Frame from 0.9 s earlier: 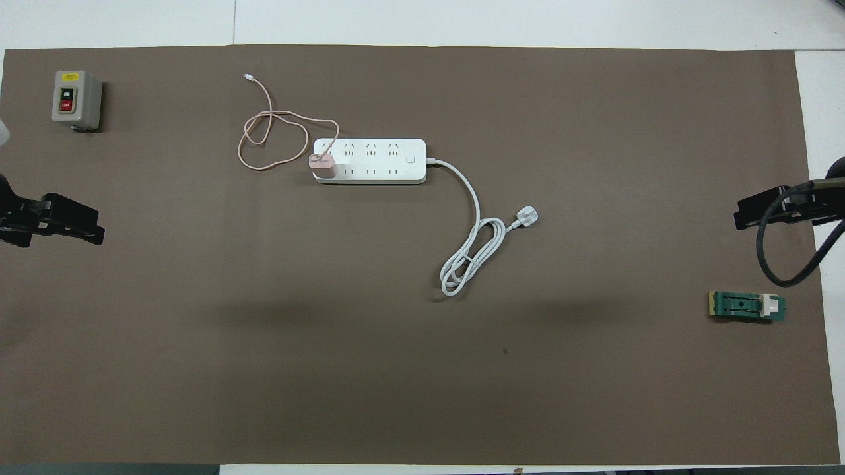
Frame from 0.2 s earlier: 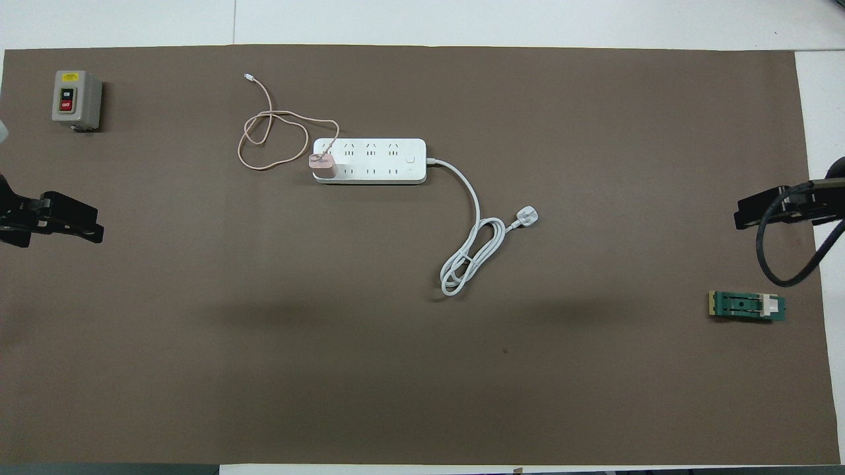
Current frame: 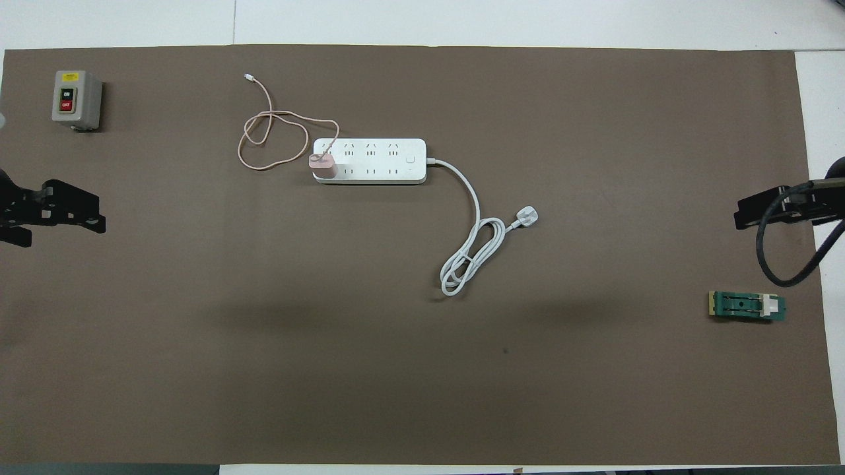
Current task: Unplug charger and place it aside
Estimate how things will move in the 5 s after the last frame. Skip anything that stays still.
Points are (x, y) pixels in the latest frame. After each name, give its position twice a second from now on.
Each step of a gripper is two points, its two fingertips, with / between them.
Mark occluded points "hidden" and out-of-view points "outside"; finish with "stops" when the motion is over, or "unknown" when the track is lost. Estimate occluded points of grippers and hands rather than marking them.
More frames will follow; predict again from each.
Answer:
pink charger with cable: (321, 164) (321, 164) (321, 164) (321, 164) (321, 164) (321, 164) (321, 164) (322, 164) (315, 162) (265, 149) (188, 151)
robot's left gripper: (98, 226)/(28, 239) (123, 203)/(66, 247) (193, 161)/(178, 217) (259, 150)/(264, 199) (296, 156)/(302, 201) (313, 142)/(320, 187) (321, 149)/(326, 186) (323, 160)/(325, 175) (323, 160)/(325, 175) (321, 159)/(323, 174) (176, 142)/(176, 161)
robot's right gripper: (813, 216)/(741, 221) (809, 218)/(737, 222) (696, 223)/(629, 208) (531, 218)/(490, 181) (431, 208)/(411, 164) (399, 193)/(394, 148) (396, 184)/(391, 139) stops

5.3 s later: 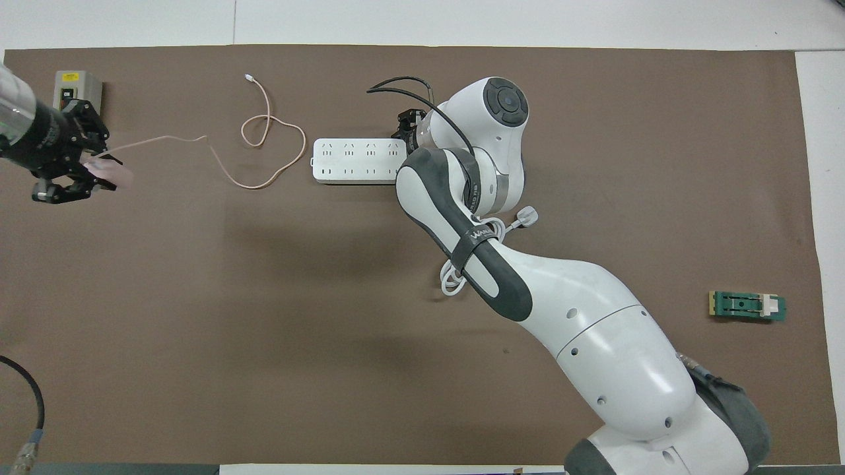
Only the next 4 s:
pink charger with cable: (108, 172) (29, 203) (80, 241) (146, 281) stops
robot's left gripper: (112, 166)/(106, 185) (30, 197)/(19, 216) (80, 213)/(69, 233) (88, 202)/(40, 245) (70, 223)/(2, 247) (73, 240)/(1, 244) (100, 230)/(33, 232) (92, 224)/(23, 226) (89, 218)/(19, 219)
robot's right gripper: (400, 182)/(395, 139) (421, 151)/(416, 101) (491, 144)/(478, 87) (645, 147)/(606, 94) (737, 134)/(673, 115) (835, 147)/(758, 151) outside/(772, 218) (837, 212)/(763, 218) (837, 212)/(762, 218)

